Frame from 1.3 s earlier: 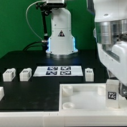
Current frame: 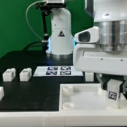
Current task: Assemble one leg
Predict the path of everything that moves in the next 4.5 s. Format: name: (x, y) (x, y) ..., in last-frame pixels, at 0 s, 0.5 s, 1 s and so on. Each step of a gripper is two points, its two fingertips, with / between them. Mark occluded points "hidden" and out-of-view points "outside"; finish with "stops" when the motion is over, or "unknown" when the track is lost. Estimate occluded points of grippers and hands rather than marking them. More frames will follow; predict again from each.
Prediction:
gripper: (107, 89)/(119, 91) (112, 87)/(115, 92) (113, 86)/(113, 92) (106, 87)/(119, 97) (106, 89)/outside (104, 92)/(125, 94) (109, 92)/(119, 94) (113, 92)/(114, 95) (115, 92)/(113, 96) (110, 89)/(117, 96)

